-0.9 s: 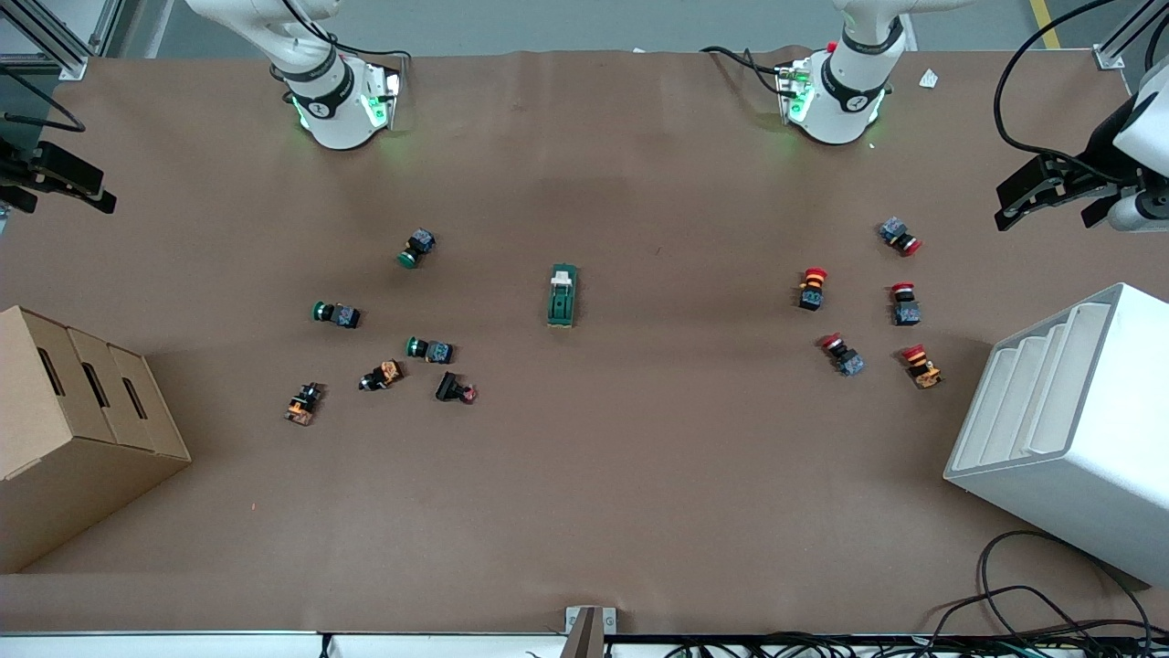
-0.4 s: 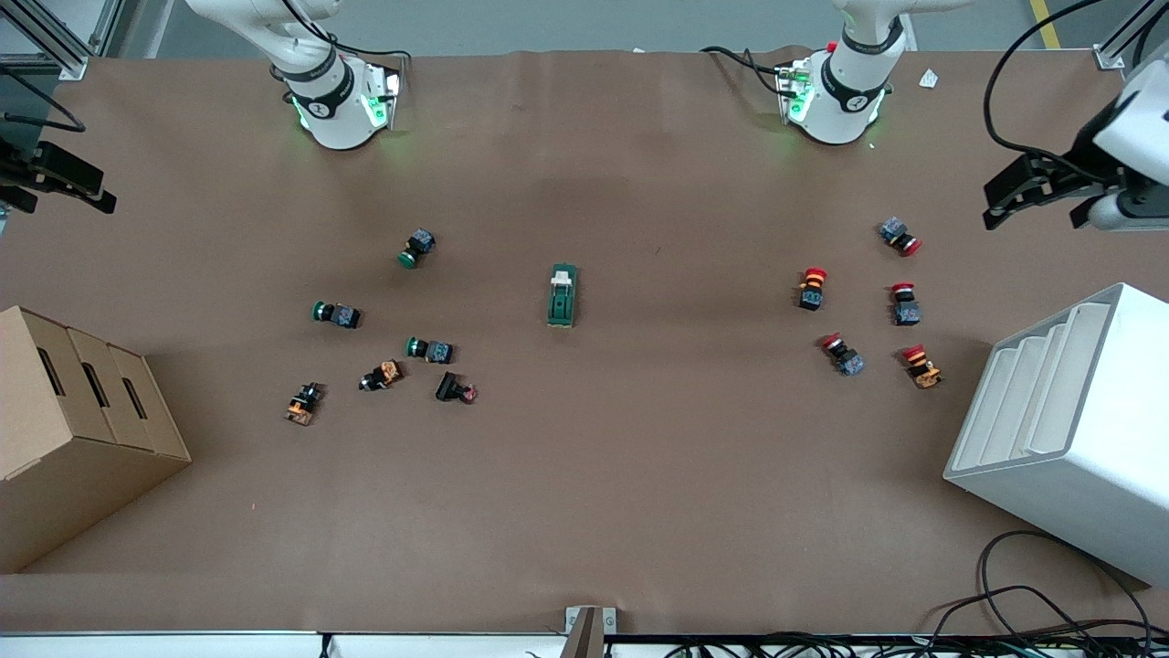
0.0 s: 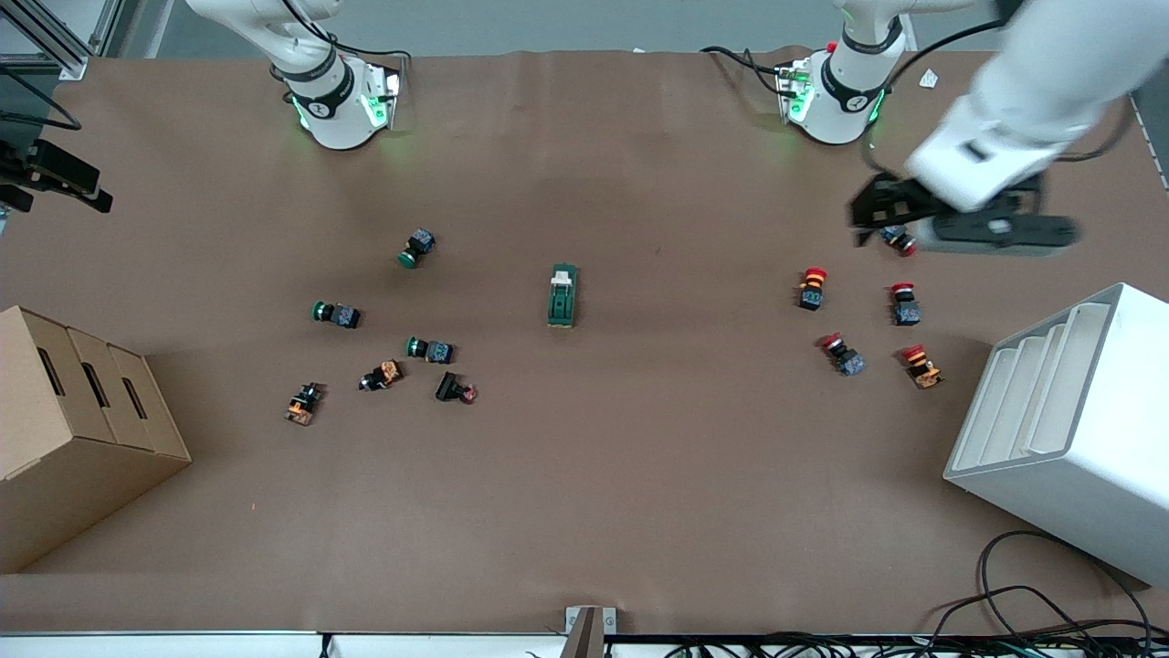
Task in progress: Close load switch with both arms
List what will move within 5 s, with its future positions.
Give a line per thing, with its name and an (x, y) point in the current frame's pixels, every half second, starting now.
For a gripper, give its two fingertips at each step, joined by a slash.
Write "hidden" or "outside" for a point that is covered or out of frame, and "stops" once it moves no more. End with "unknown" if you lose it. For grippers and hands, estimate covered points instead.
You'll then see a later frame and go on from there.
robot's left gripper: (861, 241)/(937, 245) (691, 258)/(756, 252) (587, 271)/(640, 257) (552, 271)/(599, 259) (542, 271)/(582, 268) (540, 278)/(582, 279) stops
robot's right gripper: (34, 206)/(108, 206) (70, 244)/(139, 245) (181, 264)/(241, 285) (344, 292)/(384, 330) (441, 304)/(475, 341) (501, 302)/(533, 337) (530, 287)/(561, 317) (547, 284)/(576, 313) (548, 279)/(578, 307) (560, 275)/(589, 304) (561, 286)/(589, 319)

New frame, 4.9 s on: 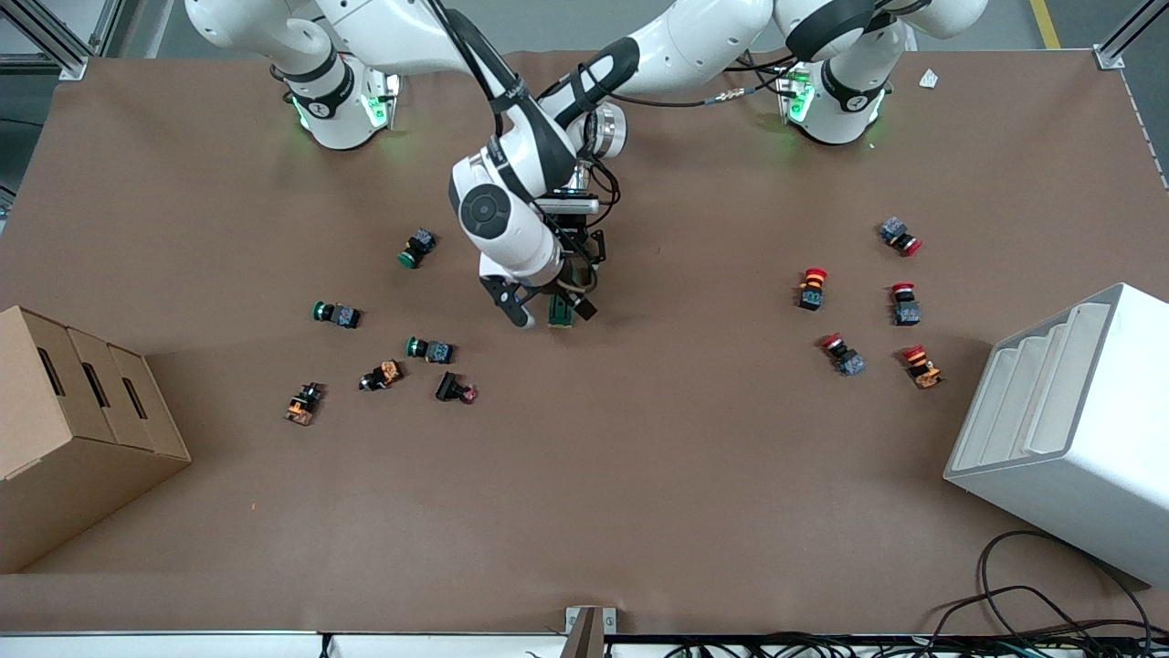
robot's left gripper: (543, 283)/(587, 284) (543, 283)/(587, 284) (542, 285)/(586, 286) (542, 290)/(587, 286) (529, 276)/(579, 264) (621, 316)/(683, 295) (759, 332)/(830, 310) (922, 282)/(1003, 275) (947, 223)/(1025, 226) (952, 204)/(1030, 208) (963, 206)/(1040, 210)
robot's right gripper: (561, 281)/(589, 313) (558, 309)/(585, 343) (547, 334)/(573, 368) (451, 382)/(485, 412) (243, 390)/(297, 400) (76, 350)/(146, 355) (52, 327)/(125, 335) (59, 324)/(130, 330) (55, 285)/(126, 289) (68, 264)/(141, 267) (66, 238)/(141, 240)

